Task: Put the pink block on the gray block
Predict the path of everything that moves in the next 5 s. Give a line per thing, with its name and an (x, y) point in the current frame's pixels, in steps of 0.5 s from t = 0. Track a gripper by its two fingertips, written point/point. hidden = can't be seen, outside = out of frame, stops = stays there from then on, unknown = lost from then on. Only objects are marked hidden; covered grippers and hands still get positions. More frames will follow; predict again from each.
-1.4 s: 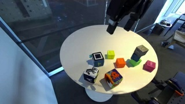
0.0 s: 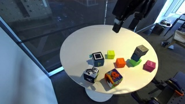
gripper: (131, 30)/(117, 32) (147, 28)/(133, 32) (165, 28)/(153, 36) (178, 33)/(167, 42) (176, 34)/(165, 40) (178, 37)/(166, 42) (180, 40)/(168, 45) (180, 40)/(168, 45) (180, 42)/(168, 46) (178, 45)/(168, 49) (171, 50)/(162, 55)

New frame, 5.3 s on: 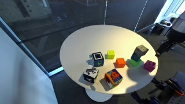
pink block: (149, 66) (149, 66) (149, 66) (149, 66) (149, 66) (149, 66) (149, 65) (150, 63) (153, 60) (156, 56) (157, 52)
gripper: (166, 52)/(157, 57) (162, 55)/(154, 60) (161, 58)/(154, 63) (159, 59)/(152, 64) (158, 61)/(151, 66) (157, 62)/(151, 68) (155, 64)/(151, 68) (156, 62)/(152, 66) (160, 59)/(155, 63) (165, 56)/(159, 59) (167, 52)/(160, 54)

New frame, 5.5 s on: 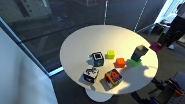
pink block: (156, 47) (153, 45) (150, 45) (148, 46) stops
gripper: (166, 47)/(159, 48) (163, 45)/(155, 46) (159, 45)/(151, 46) (155, 47)/(147, 47) (154, 46)/(146, 47) (157, 45)/(144, 46) (155, 44)/(142, 45) (156, 43)/(143, 43) (162, 42)/(149, 43) (178, 44)/(163, 46) outside/(172, 43)

